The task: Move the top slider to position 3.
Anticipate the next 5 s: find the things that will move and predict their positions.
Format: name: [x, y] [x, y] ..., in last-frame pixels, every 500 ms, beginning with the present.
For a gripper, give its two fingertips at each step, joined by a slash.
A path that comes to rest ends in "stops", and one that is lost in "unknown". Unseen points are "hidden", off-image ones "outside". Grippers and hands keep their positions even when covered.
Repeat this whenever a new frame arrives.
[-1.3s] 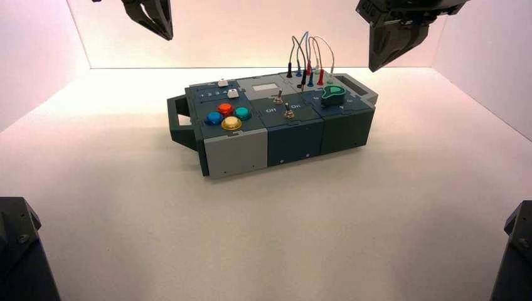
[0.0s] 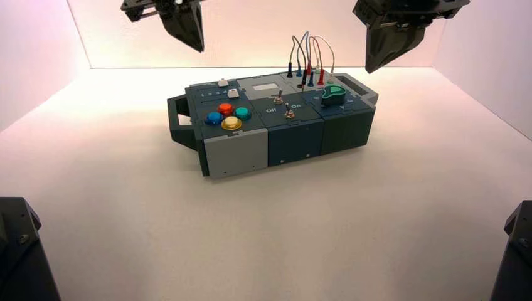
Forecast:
robot's left gripper: [200, 43]/[200, 43] [219, 63]/[219, 63] [229, 67]/[229, 67] [230, 74]/[230, 74] [230, 79]/[230, 79] stops
robot's right gripper: [375, 66]/[375, 66] [374, 66]/[374, 66] [374, 66]/[374, 66] [372, 66]/[373, 66] [354, 36]/[354, 36] [354, 23]/[354, 23] [355, 22]/[355, 22] [347, 23]/[348, 23] stops

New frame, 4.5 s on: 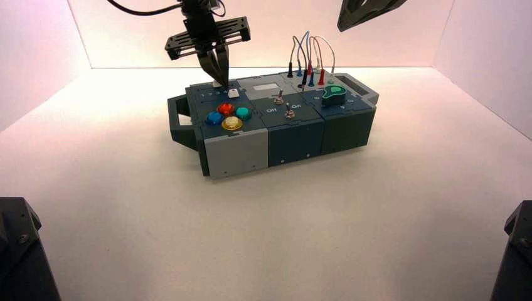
robot's left gripper: [226, 81]/[226, 81] [226, 81]/[226, 81] [225, 80]/[225, 80] [223, 79]/[223, 79] [220, 66]/[220, 66] [209, 69]/[209, 69] [202, 73]/[202, 73] [205, 78]/[205, 78] [208, 79]/[208, 79] [209, 79]/[209, 79] [206, 70]/[206, 70]

